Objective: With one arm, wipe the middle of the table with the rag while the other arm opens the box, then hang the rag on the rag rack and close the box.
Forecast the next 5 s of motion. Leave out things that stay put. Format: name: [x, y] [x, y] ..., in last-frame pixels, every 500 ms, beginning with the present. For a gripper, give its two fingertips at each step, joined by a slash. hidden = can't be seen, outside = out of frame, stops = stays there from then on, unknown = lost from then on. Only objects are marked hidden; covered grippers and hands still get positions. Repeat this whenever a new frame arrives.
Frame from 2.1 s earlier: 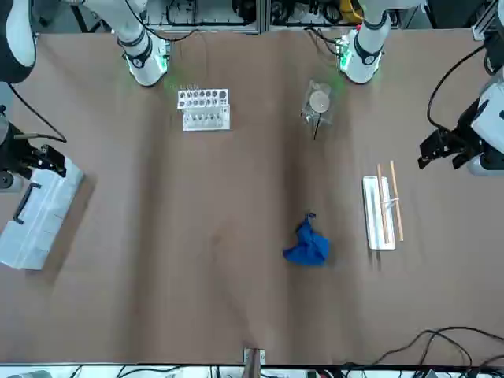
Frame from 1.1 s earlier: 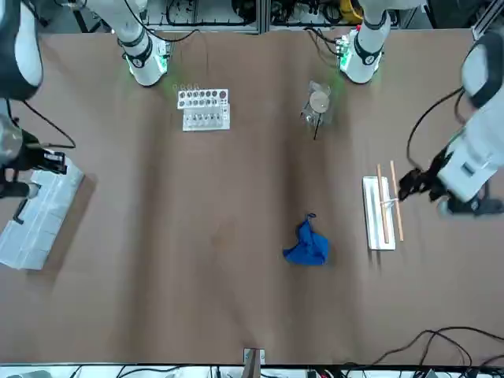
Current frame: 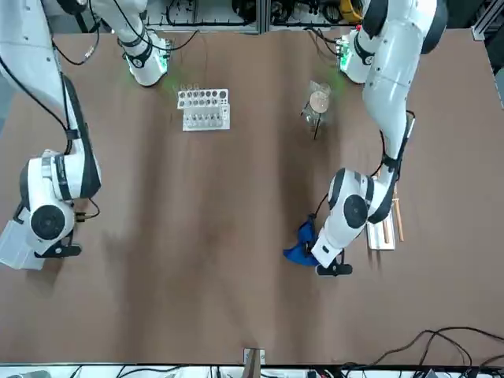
blue rag: [306, 245] [297, 243] [275, 235] [259, 240] [235, 240] [213, 232] [214, 232] [224, 239] [231, 245] [230, 246] [219, 238]
translucent plastic box with lid: [40, 210] [40, 210] [40, 210] [40, 210] [37, 208] [33, 205] stops
left gripper: [61, 220]/[39, 217] [42, 214]/[24, 211] [38, 211]/[24, 208] [32, 208]/[22, 204] [22, 203]/[13, 200] outside [9, 186]/[0, 189] [22, 181]/[6, 184] [43, 172]/[15, 177] [54, 163]/[19, 169] [51, 156]/[16, 160]
right gripper: [306, 247]/[317, 252] [297, 245]/[304, 248] [276, 235]/[282, 239] [257, 235]/[263, 238] [230, 230]/[236, 234] [208, 219]/[213, 223] [212, 222]/[217, 227] [225, 232]/[230, 236] [235, 239]/[240, 243] [232, 234]/[237, 238] [212, 211]/[217, 214]

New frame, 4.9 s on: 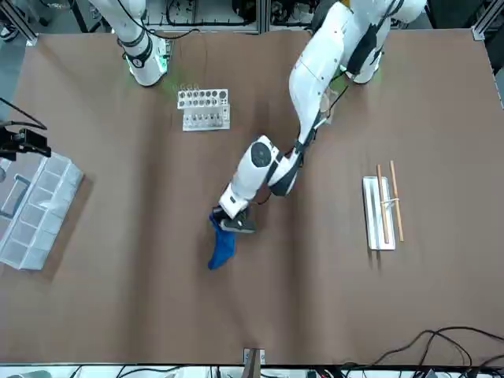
blue rag: [222, 242] [209, 220] [206, 213] [248, 219] [290, 226] [354, 195] [392, 191] [398, 192] [392, 205] [391, 212] [391, 213]
left gripper: [50, 156]/[15, 161] [55, 154]/[20, 158] [44, 154]/[8, 154] stops
right gripper: [215, 216]/[220, 220] [198, 190]/[204, 193] [202, 190]/[207, 193] [245, 206]/[251, 209] [288, 223]/[295, 226] [355, 192]/[361, 196] [395, 186]/[400, 190] [403, 188]/[409, 192] [394, 205]/[400, 209] [388, 217]/[393, 220] [387, 221]/[393, 224]

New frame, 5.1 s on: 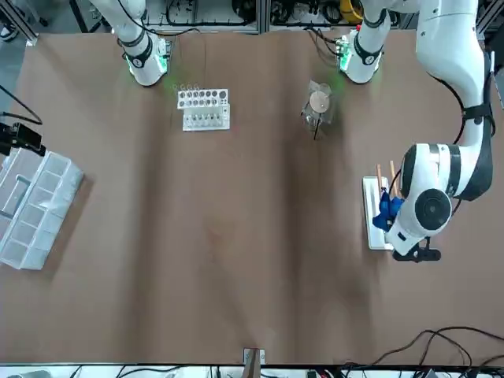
translucent plastic box with lid: [31, 204] [31, 204] [31, 204] [31, 204] [31, 204] [31, 204] [31, 204] [31, 204] [34, 206] [39, 209] [40, 210]
left gripper: [45, 155]/[9, 155] [45, 155]/[9, 155] [35, 155]/[5, 155] [23, 156]/[1, 154] outside outside outside outside outside [23, 192]/[21, 197] [29, 207]/[27, 211]
right gripper: [387, 221]/[393, 224] [387, 223]/[395, 225] [386, 223]/[397, 226] [386, 224]/[399, 227] [385, 232]/[407, 235] [408, 209]/[442, 206] [410, 161]/[446, 159] [407, 164]/[442, 165] [405, 166]/[440, 168] stops

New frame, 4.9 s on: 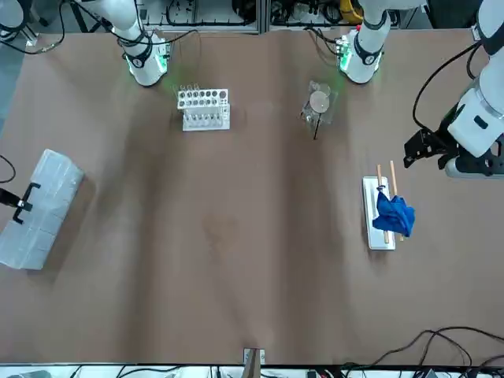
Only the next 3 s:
left gripper: [31, 206]/[28, 210] [23, 211]/[20, 216] [24, 202]/[20, 209] [44, 202]/[17, 207] [52, 193]/[15, 194] [53, 181]/[18, 180] [56, 178]/[22, 176]

